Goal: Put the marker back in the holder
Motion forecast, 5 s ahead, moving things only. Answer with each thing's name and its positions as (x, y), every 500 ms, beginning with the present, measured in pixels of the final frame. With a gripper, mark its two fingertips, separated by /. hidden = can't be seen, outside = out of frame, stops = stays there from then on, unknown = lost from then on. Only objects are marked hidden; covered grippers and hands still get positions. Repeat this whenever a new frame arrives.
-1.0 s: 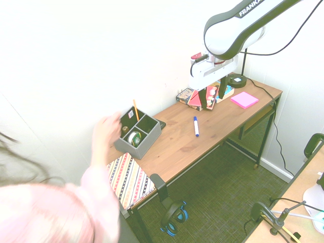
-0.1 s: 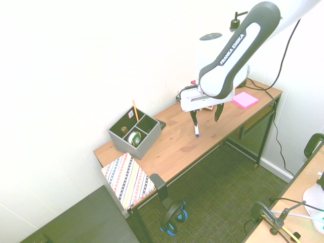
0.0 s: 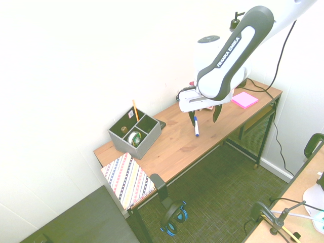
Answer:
blue and white marker: (196, 127) (196, 127) (196, 127) (196, 127) (196, 127) (190, 126) (166, 121) (142, 116) (138, 121) (135, 124) hidden
robot gripper: (194, 127)/(214, 123) (189, 133)/(208, 130) (189, 137)/(206, 135) (191, 138)/(203, 136) (193, 138)/(200, 137) (189, 136)/(192, 136) (163, 128)/(167, 129) (138, 120)/(142, 122) (133, 125)/(138, 127) (129, 126)/(135, 129) (125, 124)/(135, 128)

